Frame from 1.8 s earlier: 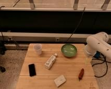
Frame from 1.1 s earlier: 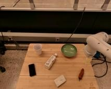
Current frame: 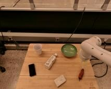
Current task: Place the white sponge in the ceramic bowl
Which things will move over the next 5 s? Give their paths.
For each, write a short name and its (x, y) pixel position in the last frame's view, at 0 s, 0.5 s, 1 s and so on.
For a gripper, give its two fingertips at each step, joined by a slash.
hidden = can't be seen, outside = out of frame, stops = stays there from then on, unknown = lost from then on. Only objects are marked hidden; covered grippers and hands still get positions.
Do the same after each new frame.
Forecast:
robot gripper: (78, 53)/(84, 68) (74, 57)/(82, 71) (71, 60)/(81, 73) (68, 61)/(80, 74) (64, 64)/(78, 75) (61, 66)/(76, 75) (58, 68)/(74, 76) (57, 70)/(72, 76) (55, 72)/(70, 76) (54, 72)/(69, 77) (54, 73)/(69, 78)

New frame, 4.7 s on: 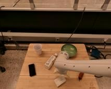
robot gripper: (54, 73)/(69, 77) (53, 73)/(69, 78) (54, 74)/(69, 78) (54, 74)/(69, 78) (54, 74)/(69, 79) (54, 75)/(69, 79) (54, 75)/(69, 79) (55, 75)/(70, 80) (55, 75)/(70, 80) stops

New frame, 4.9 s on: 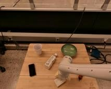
white sponge: (60, 81) (60, 81) (60, 81) (60, 81) (60, 81) (60, 81) (62, 82) (62, 82) (63, 82) (65, 80) (66, 78)
robot gripper: (55, 76)/(70, 81) (55, 77)/(70, 81) (55, 77)/(70, 81) (56, 77)/(71, 82) (56, 77)/(71, 82) (57, 77)/(71, 82) (59, 78)/(69, 82) (60, 78)/(68, 82) (61, 78)/(69, 82) (63, 76)/(70, 81) (64, 75)/(71, 79)

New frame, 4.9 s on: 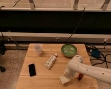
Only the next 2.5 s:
white sponge: (66, 79) (67, 77) (68, 75) (69, 72) (69, 69) (70, 67)
robot gripper: (63, 75)/(71, 79) (65, 73)/(72, 78) (66, 71)/(73, 75) (66, 69)/(73, 73) (67, 66)/(74, 71) (68, 63)/(74, 68)

